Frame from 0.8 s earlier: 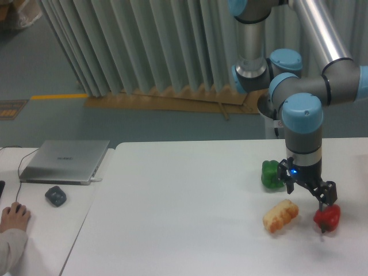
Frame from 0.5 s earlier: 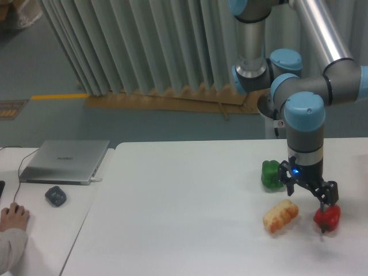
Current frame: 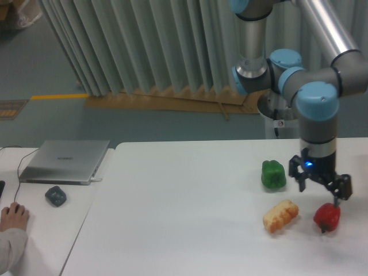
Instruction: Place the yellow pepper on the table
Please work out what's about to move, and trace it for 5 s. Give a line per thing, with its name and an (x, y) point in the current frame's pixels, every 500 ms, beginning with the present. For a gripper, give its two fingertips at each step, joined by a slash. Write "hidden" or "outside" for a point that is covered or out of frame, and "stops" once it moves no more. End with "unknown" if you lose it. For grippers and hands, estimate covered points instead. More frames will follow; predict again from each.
gripper: (336, 204)/(305, 190) (358, 196)/(327, 180) (363, 192)/(331, 177) (363, 192)/(331, 177) outside/(354, 164) outside outside outside outside outside outside

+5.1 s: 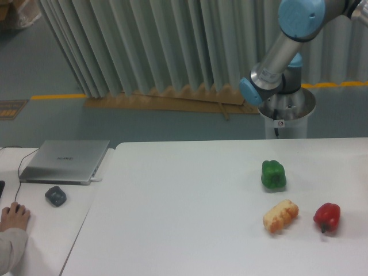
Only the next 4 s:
yellow bell pepper: hidden hidden (346, 202) (344, 201) (342, 198) (340, 196) (337, 194) stops
red bell pepper: (327, 217) (327, 217) (327, 217) (323, 217) (315, 217) (310, 217) stops
gripper: outside outside (361, 201)/(351, 199) (345, 206)/(335, 203) (351, 202)/(333, 196) (367, 202)/(333, 193) (333, 173)/(305, 158) (306, 158)/(286, 138) (295, 148)/(283, 125)

